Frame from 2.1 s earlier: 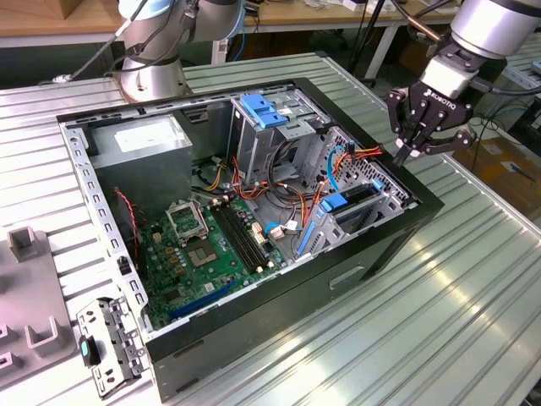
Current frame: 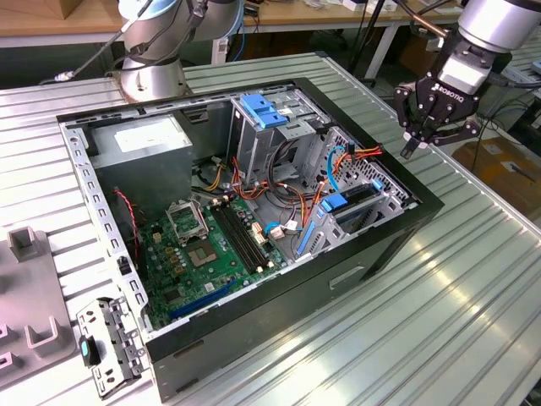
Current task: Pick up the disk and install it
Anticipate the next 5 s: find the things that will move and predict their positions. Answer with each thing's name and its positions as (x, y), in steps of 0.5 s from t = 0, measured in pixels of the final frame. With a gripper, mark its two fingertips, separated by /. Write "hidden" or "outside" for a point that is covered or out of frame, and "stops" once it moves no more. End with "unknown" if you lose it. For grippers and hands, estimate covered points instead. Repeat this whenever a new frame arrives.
gripper: (407, 151)/(408, 152) (407, 152)/(408, 152) (402, 154)/(402, 154) (395, 156)/(395, 157) (392, 158)/(392, 158) (392, 158)/(392, 158) (392, 158)/(392, 158) (392, 156)/(393, 156) (391, 155)/(392, 155) (388, 152)/(389, 152) (384, 145)/(384, 145)

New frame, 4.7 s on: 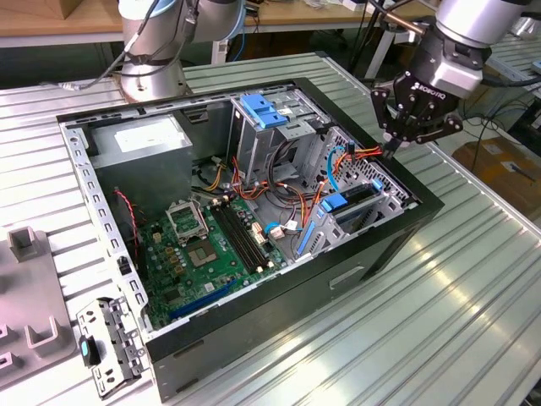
gripper: (387, 150)/(387, 150) (381, 143)/(385, 145) (380, 142)/(390, 146) (378, 144)/(391, 148) stops

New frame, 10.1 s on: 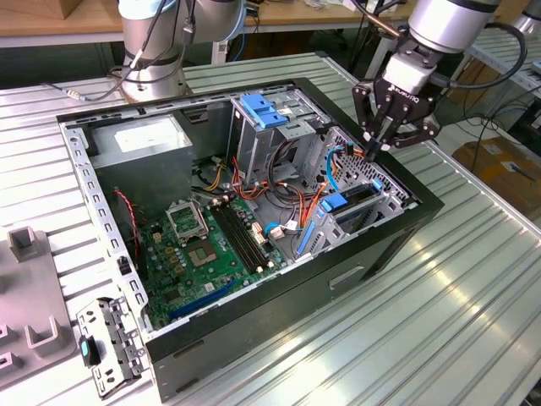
black SATA power connector: (367, 156) (364, 158) (362, 159) (360, 160) (358, 162) (357, 163) (357, 163) (357, 163) (357, 165) (358, 167) (358, 170)
gripper: (369, 153)/(373, 155) (366, 154)/(369, 156) (366, 154)/(369, 156) (365, 155)/(369, 157) (363, 157)/(366, 159) (362, 158)/(365, 160) (362, 158)/(364, 161) (362, 158)/(364, 161) (362, 159)/(365, 162) (366, 163)/(368, 166) (364, 164)/(367, 167)

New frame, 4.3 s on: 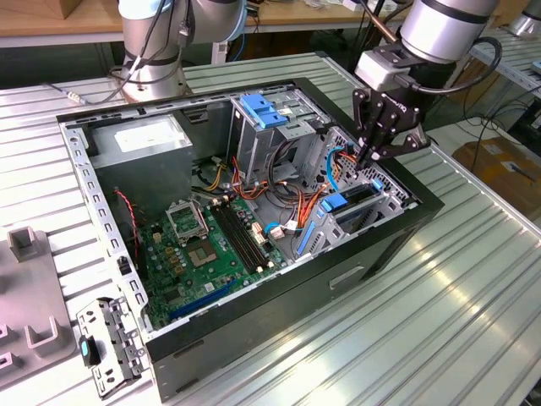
black SATA power connector: (358, 166) (358, 169) (359, 172) (359, 175) (360, 178) stops
gripper: (364, 161)/(367, 164) (364, 164)/(366, 167) (364, 165)/(367, 168) (366, 171)/(369, 174) (366, 174)/(369, 177) stops

